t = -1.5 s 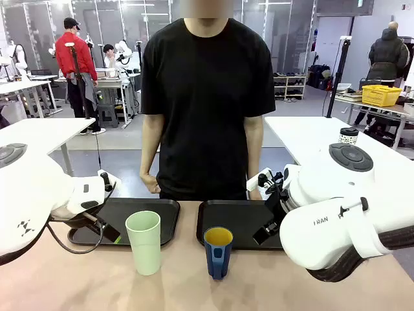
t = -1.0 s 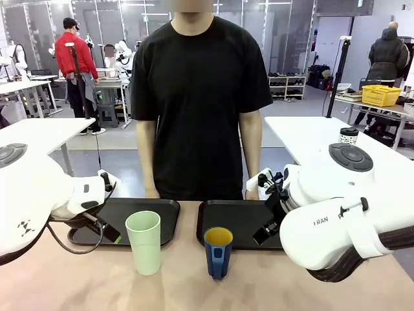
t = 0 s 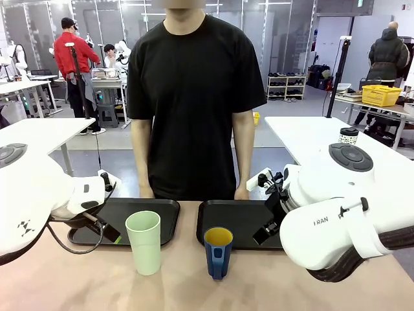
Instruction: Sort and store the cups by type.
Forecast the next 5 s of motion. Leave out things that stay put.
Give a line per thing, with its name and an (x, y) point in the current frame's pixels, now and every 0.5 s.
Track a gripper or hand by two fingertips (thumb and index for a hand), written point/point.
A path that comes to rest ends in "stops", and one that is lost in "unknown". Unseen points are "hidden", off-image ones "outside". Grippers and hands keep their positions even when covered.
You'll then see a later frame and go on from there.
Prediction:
hand on the left: (153, 201)/(149, 209) (153, 201)/(149, 209) (153, 201)/(149, 209) (153, 201)/(149, 209) (153, 201)/(149, 209) (153, 201)/(149, 209) (153, 201)/(149, 209) (154, 198)/(149, 208) (159, 187)/(149, 204) (164, 175)/(149, 200) (168, 178)/(152, 201)
hand on the right: (235, 201)/(239, 209) (235, 201)/(239, 209) (234, 201)/(239, 209) (234, 201)/(239, 209) (234, 201)/(238, 209) (232, 201)/(237, 209) (231, 201)/(236, 209) (230, 201)/(235, 208) (226, 199)/(231, 204) (223, 196)/(226, 199) (225, 198)/(230, 201)
robot's left gripper: (116, 240)/(95, 225) (116, 240)/(95, 225) (113, 216)/(91, 201) (112, 207)/(89, 190) (81, 203)/(58, 190) (82, 190)/(59, 182) stops
robot's right gripper: (281, 223)/(259, 240) (281, 223)/(259, 240) (289, 189)/(263, 206) (290, 185)/(260, 203) (329, 180)/(299, 194) (342, 178)/(313, 185) stops

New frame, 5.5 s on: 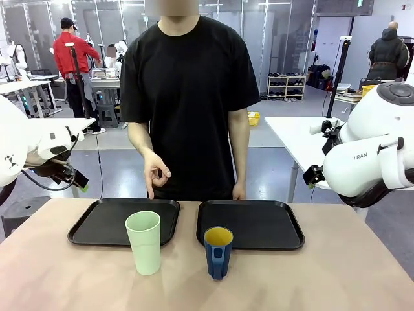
hand on the left: (170, 176)/(151, 199) (173, 176)/(155, 199) (174, 176)/(156, 198) (173, 176)/(156, 199) (173, 176)/(156, 199) (173, 177)/(155, 199) (173, 177)/(155, 199) (173, 177)/(155, 199) (175, 176)/(157, 198) (177, 176)/(160, 199) (178, 176)/(161, 199)
robot's left gripper: (84, 189)/(62, 180) (71, 212)/(65, 191) (57, 217)/(61, 193) (63, 218)/(66, 194) (69, 237)/(80, 211) (75, 246)/(90, 222) (77, 246)/(95, 224) (77, 242)/(95, 221) (83, 248)/(101, 227) (100, 259)/(116, 236) (116, 251)/(130, 228)

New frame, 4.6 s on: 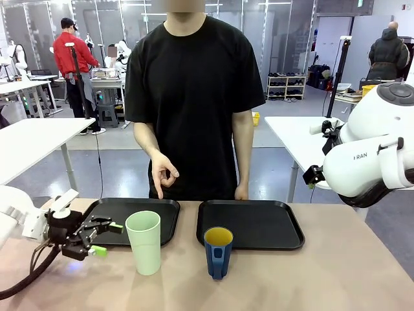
light green cup: (145, 242) (145, 242) (145, 242) (145, 242) (146, 242) (148, 243) (149, 244) (150, 245) (150, 245) (143, 239) (131, 227)
hand on the left: (178, 176)/(161, 199) (178, 176)/(160, 200) (177, 177)/(160, 200) (177, 178)/(159, 201) (177, 178)/(159, 201) (177, 179)/(159, 201) (177, 179)/(159, 201) (177, 179)/(159, 201) (177, 179)/(159, 201) (171, 181)/(158, 197) (160, 187)/(156, 194)
robot's left gripper: (104, 255)/(120, 232) (117, 252)/(131, 230) (121, 257)/(135, 235) (122, 258)/(136, 236) (126, 257)/(140, 235) (134, 258)/(149, 235) (138, 259)/(152, 237) (148, 261)/(162, 239) (152, 261)/(165, 242) (148, 256)/(160, 240) (124, 230)/(137, 212)

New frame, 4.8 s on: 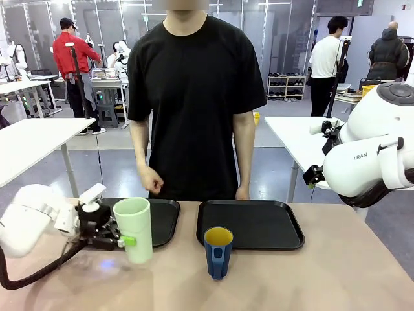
light green cup: (135, 229) (126, 222) (117, 215) (114, 213) (114, 213) (126, 205) (164, 192) (191, 186) (202, 185) (214, 185) (226, 184)
hand on the left: (162, 184)/(157, 190) (157, 191)/(153, 198) (153, 198)/(149, 206) (151, 201)/(147, 209) (145, 200)/(141, 208) (138, 200)/(133, 208) (140, 200)/(135, 208) (144, 200)/(140, 208) (147, 201)/(142, 209) stops
hand on the right: (236, 202)/(241, 210) (233, 202)/(237, 210) (230, 202)/(234, 209) (223, 151)/(227, 156) (212, 147)/(221, 160) (204, 166)/(217, 186) (205, 167)/(216, 188) (207, 168)/(218, 190) (208, 168)/(219, 189) stops
robot's left gripper: (135, 243)/(149, 225) (115, 225)/(128, 207) (115, 226)/(128, 208) (115, 226)/(128, 208) (115, 226)/(128, 208) (119, 223)/(132, 205) (174, 198)/(180, 183) (196, 199)/(202, 185) (196, 199)/(201, 185) (217, 195)/(220, 181) (234, 191)/(235, 178)

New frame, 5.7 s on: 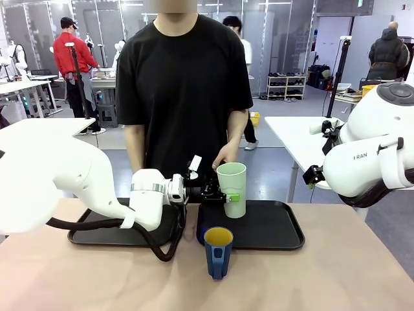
light green cup: (233, 189) (235, 196) (235, 203) (236, 205) (236, 207) (234, 206) (234, 206) (232, 207) stops
hand on the right: (213, 167)/(224, 189) (215, 167)/(226, 189) (215, 167)/(224, 187) (215, 167)/(224, 186) (214, 167)/(223, 185) (215, 167)/(224, 185) (215, 167)/(224, 185) (215, 167)/(224, 185) (220, 176)/(222, 184) (234, 200)/(238, 208) (232, 201)/(236, 209)
robot's left gripper: (239, 197)/(239, 184) (240, 204)/(241, 192) (240, 210)/(241, 199) (240, 212)/(241, 200) (239, 213)/(241, 201) (236, 212)/(238, 199) (234, 212)/(236, 200) (228, 214)/(230, 202) (216, 215)/(217, 203) (200, 212)/(201, 198) (198, 213)/(199, 199)

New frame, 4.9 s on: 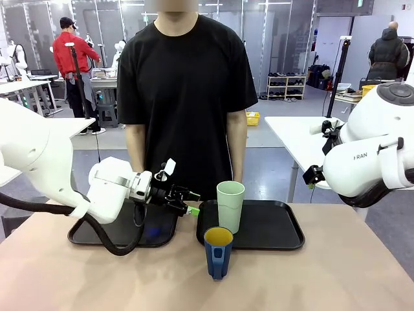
hand on the left: (149, 201)/(144, 209) (150, 201)/(145, 209) (150, 201)/(146, 209) (148, 200)/(143, 208) (143, 200)/(138, 208) (137, 199)/(133, 207) (136, 200)/(131, 208) (144, 200)/(140, 209) (146, 200)/(141, 208) stops
hand on the right: (232, 201)/(236, 209) (232, 201)/(236, 209) (232, 201)/(236, 209) (223, 190)/(230, 204) (209, 172)/(221, 195) (196, 158)/(213, 189) (193, 162)/(210, 192) (197, 167)/(212, 199) stops
robot's left gripper: (198, 212)/(198, 198) (199, 213)/(199, 199) (167, 210)/(169, 192) (121, 226)/(123, 207) (116, 231)/(118, 212) stops
robot's right gripper: (341, 179)/(312, 184) (341, 179)/(312, 184) (342, 179)/(312, 184) (342, 179)/(312, 184) (342, 179)/(312, 184) (342, 179)/(312, 184) (342, 179)/(312, 184) (335, 179)/(310, 191) (339, 181)/(333, 205) (342, 184)/(345, 209) (339, 185)/(342, 211)

